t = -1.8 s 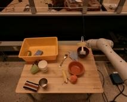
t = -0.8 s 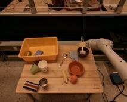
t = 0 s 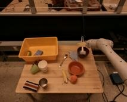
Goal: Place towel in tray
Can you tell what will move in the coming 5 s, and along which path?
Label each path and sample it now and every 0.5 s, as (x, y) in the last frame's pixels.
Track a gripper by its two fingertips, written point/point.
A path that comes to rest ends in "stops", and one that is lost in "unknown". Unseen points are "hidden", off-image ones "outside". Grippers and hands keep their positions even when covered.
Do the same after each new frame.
robot's right gripper: (87, 43)/(77, 45) (87, 43)/(77, 45) (84, 36)/(76, 43) (77, 34)/(71, 44) (78, 42)/(73, 52) (77, 47)/(74, 57) (77, 47)/(74, 57) (72, 46)/(71, 57) (71, 50)/(71, 60) (74, 51)/(73, 60) (72, 53)/(71, 60)

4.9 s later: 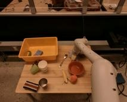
blue-gray towel: (74, 56) (74, 56) (75, 56) (75, 52) (71, 45) (66, 40) (66, 40) (65, 40) (64, 37) (52, 30) (41, 32)
robot's right gripper: (72, 52)/(72, 60) (72, 55)/(71, 57) (72, 55)/(72, 56) (72, 50)/(72, 51) (69, 42)/(69, 42) (63, 38)/(63, 38) (63, 38)/(63, 38) (63, 38)/(63, 39) (62, 35)/(62, 36) (50, 29)/(50, 30) (40, 31)/(39, 31)

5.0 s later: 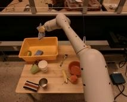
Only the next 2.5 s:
blue-gray towel: (41, 32) (42, 33) (45, 41) (45, 46) (45, 49) (46, 49)
robot's right gripper: (40, 31)/(39, 31) (41, 32)/(40, 32) (44, 39)/(44, 40) (44, 44)/(42, 45) (49, 46)/(40, 46) (50, 46)/(40, 45)

